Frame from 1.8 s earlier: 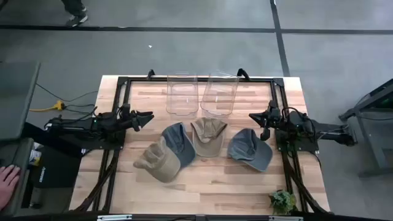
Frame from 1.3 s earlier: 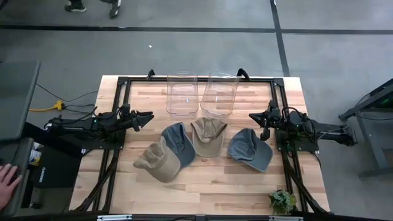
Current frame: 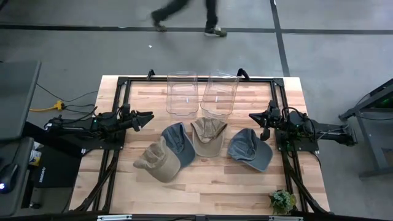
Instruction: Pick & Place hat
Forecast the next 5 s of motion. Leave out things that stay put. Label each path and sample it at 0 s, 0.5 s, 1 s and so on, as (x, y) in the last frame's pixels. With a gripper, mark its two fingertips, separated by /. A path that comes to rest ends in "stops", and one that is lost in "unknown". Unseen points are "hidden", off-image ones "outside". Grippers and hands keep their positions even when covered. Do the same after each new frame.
robot's left gripper: (153, 113)/(154, 116) (153, 113)/(154, 116) (153, 113)/(154, 116) (152, 112)/(153, 114) (153, 113)/(152, 113) (149, 110)/(148, 113) (150, 118)/(148, 128) (155, 129)/(153, 139) (158, 136)/(155, 147) (157, 151)/(150, 163) (160, 152)/(153, 164)

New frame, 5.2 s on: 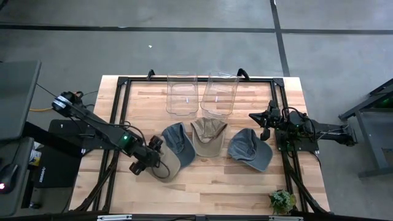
tan baseball cap: (158, 160) (159, 161) (159, 161) (161, 159) (165, 161) (166, 160) (168, 158) (177, 149) (187, 133) (188, 105) (185, 85)
robot's left gripper: (160, 154)/(152, 165) (164, 152)/(157, 163) (163, 154)/(157, 162) (162, 154)/(162, 155) (164, 157)/(164, 157) (166, 155)/(166, 155) (167, 153)/(167, 153) (175, 145)/(175, 145) (179, 130)/(179, 130) (183, 101)/(183, 101) (180, 83)/(180, 83)

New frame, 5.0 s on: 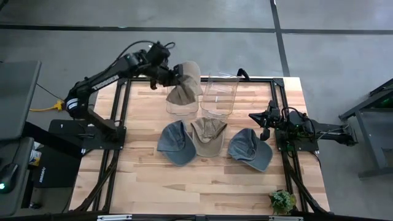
tan baseball cap: (185, 85) (185, 87) (182, 91) (181, 93) (181, 96) stops
robot's left gripper: (180, 83)/(180, 83) (180, 85)/(180, 85) (176, 88)/(176, 88) (176, 88)/(176, 88) (177, 95)/(177, 95) (174, 93)/(174, 93) (175, 93)/(175, 93) (172, 94)/(178, 93) (175, 87)/(182, 86) (180, 83)/(187, 83) (187, 97)/(194, 97)

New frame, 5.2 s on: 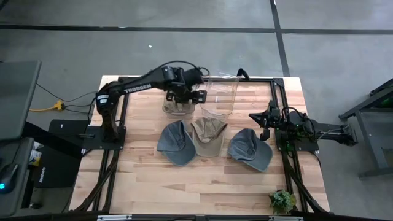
robot's left gripper: (189, 103)/(196, 103) (193, 114)/(200, 114) (189, 122)/(197, 123) (175, 130)/(183, 131) (161, 132)/(169, 133) (152, 141)/(159, 141) (154, 146)/(161, 145) (159, 143)/(168, 142) (161, 147)/(170, 145) (165, 148)/(171, 146) (167, 147)/(167, 147)

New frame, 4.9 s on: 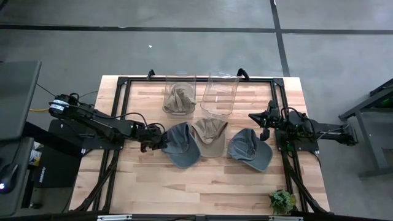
blue baseball cap: (181, 145) (182, 146) (182, 147) (182, 145) (182, 144) (181, 142) (181, 139) (182, 136) stops
robot's left gripper: (167, 147)/(167, 147) (168, 147)/(168, 147) (168, 145)/(168, 145) (170, 141)/(170, 141) (169, 140)/(169, 140) (169, 139)/(169, 139) (169, 137)/(169, 137) (169, 133)/(169, 133) stops
robot's right gripper: (249, 115)/(249, 115) (249, 115)/(249, 115) (249, 115)/(249, 115) (249, 115)/(249, 115) (249, 115)/(249, 115) (244, 115)/(244, 115) (225, 118)/(225, 117) (200, 127)/(199, 115) (189, 134)/(188, 122) (187, 132)/(187, 120) (184, 130)/(184, 119)

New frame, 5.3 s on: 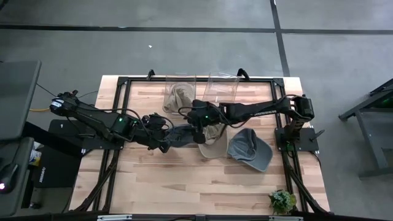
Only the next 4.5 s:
blue baseball cap: (182, 135) (182, 136) (182, 136) (182, 136) (182, 136) (181, 136) (187, 136) (192, 128) (198, 113) (201, 97)
robot's left gripper: (169, 132)/(169, 132) (169, 132)/(169, 132) (169, 132)/(169, 132) (167, 130)/(171, 135) (160, 129)/(166, 135) (151, 119)/(156, 122) (152, 120)/(155, 121) (152, 117)/(154, 117) (151, 117)/(152, 117) (152, 124)/(150, 125)
robot's right gripper: (184, 130)/(184, 120) (185, 128)/(185, 128) (184, 129)/(184, 128) (184, 129)/(184, 128) (185, 129)/(185, 128) (185, 128)/(185, 128) (189, 125)/(189, 125) (197, 115)/(198, 115) (207, 97)/(207, 97) (213, 84)/(214, 83)

